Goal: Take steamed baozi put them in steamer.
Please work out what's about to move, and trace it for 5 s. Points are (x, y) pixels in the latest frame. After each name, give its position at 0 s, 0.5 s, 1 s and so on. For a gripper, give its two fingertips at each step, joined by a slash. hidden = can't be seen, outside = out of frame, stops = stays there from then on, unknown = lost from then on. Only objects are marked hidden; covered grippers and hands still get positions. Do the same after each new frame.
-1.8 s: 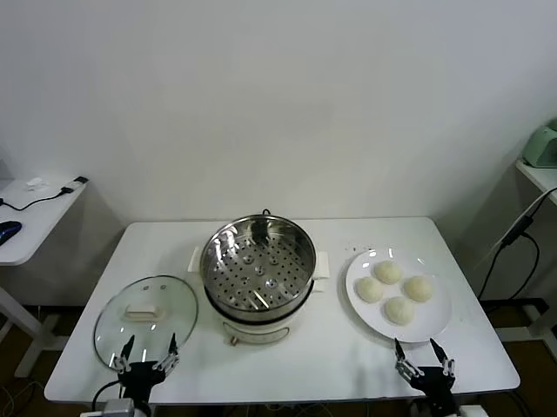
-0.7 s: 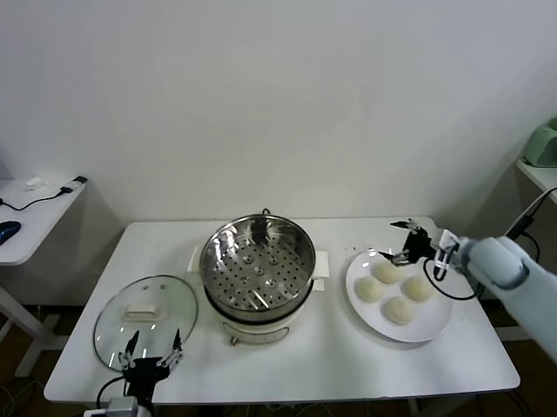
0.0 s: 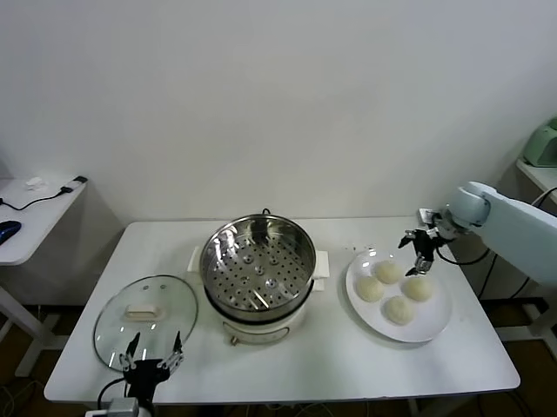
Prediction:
white steamed baozi: (388, 272) (387, 272) (385, 267) (372, 236) (284, 209) (261, 238) (261, 243) stops
robot's left gripper: (138, 335)/(177, 333) (142, 335)/(181, 334) (144, 336)/(182, 335) (145, 333)/(183, 332) (147, 332)/(186, 331) (148, 333)/(187, 332) (149, 332)/(188, 332) (150, 333)/(189, 332) (149, 332)/(188, 332) (149, 330)/(188, 330) (149, 335)/(188, 334)
robot's right gripper: (400, 251)/(406, 279) (391, 259)/(396, 285) (389, 262)/(392, 282) (360, 213)/(366, 233) (267, 209)/(287, 226) (250, 236)/(275, 242) (251, 243)/(275, 248) (250, 236)/(280, 243) (297, 197)/(323, 218) (366, 231)/(377, 261) (377, 265)/(383, 293)

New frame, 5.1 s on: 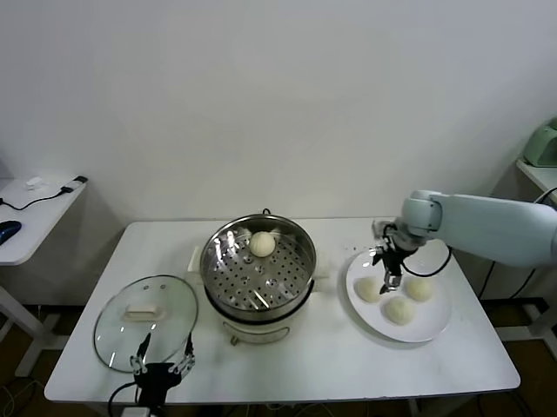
white steamed baozi: (369, 289) (369, 289) (369, 281) (335, 229) (256, 228) (240, 256) (235, 268) stops
robot's left gripper: (149, 335)/(188, 335) (149, 335)/(189, 334) (149, 335)/(189, 335) (150, 331)/(190, 331) (152, 328)/(192, 328) (155, 329)/(195, 329) (157, 330)/(197, 330) (156, 326)/(196, 326) (153, 326)/(193, 326) (152, 332)/(192, 332) (152, 334)/(193, 334)
robot's right gripper: (376, 269)/(382, 297) (373, 276)/(377, 301) (373, 269)/(377, 289) (329, 203)/(331, 224) (253, 227)/(254, 250) (242, 253)/(242, 275) (241, 252)/(241, 282) (295, 218)/(303, 248) (390, 254)/(401, 286) (403, 288)/(413, 320) (402, 294)/(408, 324)

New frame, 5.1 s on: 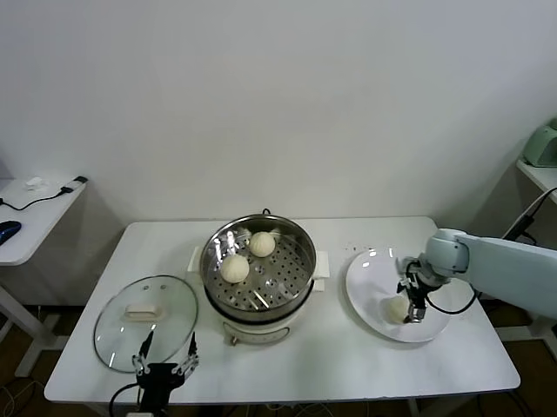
white steamed baozi: (399, 310) (393, 292) (361, 251) (289, 263) (261, 285) (258, 294) stops
robot's right gripper: (401, 294)/(406, 325) (396, 292)/(401, 313) (349, 214)/(359, 235) (269, 244)/(289, 256) (253, 284)/(275, 289) (242, 291)/(271, 296) (248, 266)/(283, 275) (347, 213)/(370, 240) (417, 254)/(430, 283) (428, 272)/(437, 301) (419, 275)/(426, 302)

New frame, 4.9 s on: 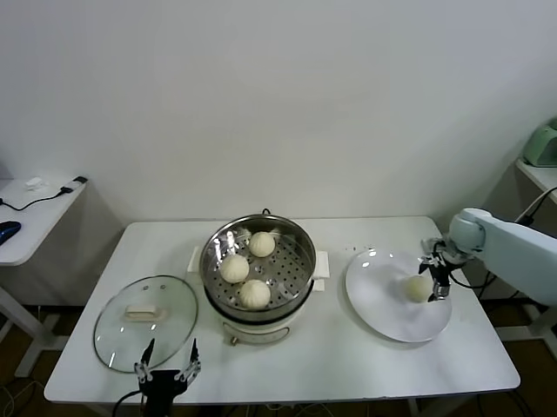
white steamed baozi: (419, 288) (417, 286) (388, 236) (298, 225) (294, 240) (290, 255) (286, 269) stops
robot's left gripper: (153, 341)/(193, 340) (153, 340)/(194, 339) (153, 336)/(194, 335) (157, 333)/(198, 333) (156, 334)/(197, 334) (156, 335)/(197, 335) (154, 332)/(195, 332) (150, 321)/(191, 321) (150, 314)/(191, 315) (140, 309)/(181, 310) (111, 290)/(150, 299)
robot's right gripper: (422, 275)/(430, 303) (418, 275)/(424, 298) (385, 226)/(391, 250) (301, 214)/(306, 241) (291, 248)/(295, 274) (290, 255)/(292, 282) (281, 232)/(282, 263) (305, 155)/(291, 183) (386, 157)/(359, 176) (422, 253)/(392, 260) (434, 309)/(401, 310)

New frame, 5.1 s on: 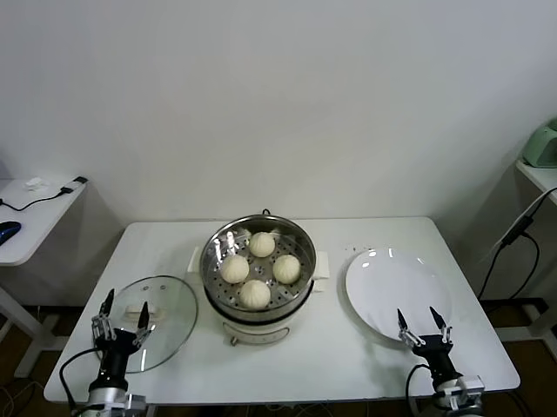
glass lid with white handle: (145, 323) (145, 323) (145, 323) (145, 323) (144, 319) (138, 298) (132, 276) (184, 261) (235, 258) (257, 259) (257, 262)
robot's left gripper: (111, 291)/(147, 302) (117, 307)/(135, 323) (128, 304)/(140, 319) (128, 295)/(139, 310) (132, 300)/(136, 307) (126, 298)/(127, 299) (103, 263)/(105, 264) (162, 235)/(164, 237) (218, 229)/(220, 231) (243, 229)/(244, 231) (247, 234)/(247, 236)
robot's right gripper: (433, 310)/(401, 311) (430, 314)/(397, 314) (433, 315)/(399, 314) (430, 313)/(397, 314) (425, 312)/(391, 313) (424, 307)/(390, 308) (423, 297)/(389, 300) (419, 299)/(385, 303) (420, 307)/(385, 310) stops

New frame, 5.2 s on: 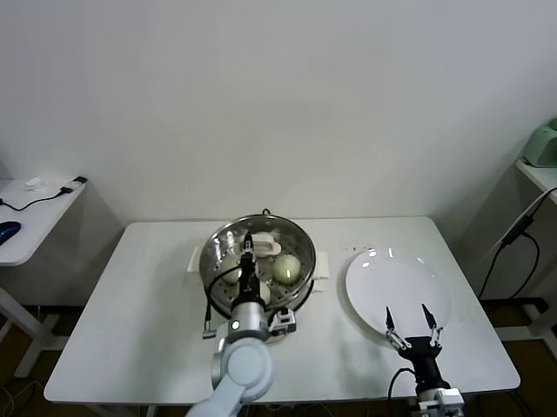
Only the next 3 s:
robot's left gripper: (247, 235)/(247, 237) (247, 236)/(247, 238) (245, 236)/(247, 244) (239, 226)/(251, 249) (175, 221)/(211, 240) (121, 269)/(159, 272) (112, 293)/(150, 292)
robot's right gripper: (425, 308)/(389, 309) (424, 307)/(388, 309) (420, 306)/(384, 307) (413, 305)/(378, 307) (414, 299)/(379, 301) (423, 304)/(388, 304) (426, 309)/(391, 308)

